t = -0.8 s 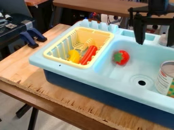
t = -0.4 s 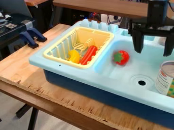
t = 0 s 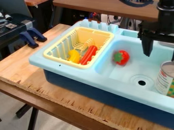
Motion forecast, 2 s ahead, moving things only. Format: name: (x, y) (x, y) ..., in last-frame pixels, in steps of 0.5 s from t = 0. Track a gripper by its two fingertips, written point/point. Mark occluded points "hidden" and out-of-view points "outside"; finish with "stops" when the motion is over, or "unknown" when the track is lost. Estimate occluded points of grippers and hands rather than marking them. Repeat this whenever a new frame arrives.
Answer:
tin can with white and green label: (168, 80) (168, 80) (168, 79) (166, 81) (165, 83)
black robot gripper: (148, 56)/(173, 61) (157, 67)/(173, 72) (156, 68)/(173, 73) (150, 75)/(171, 81) (143, 83)/(169, 88)

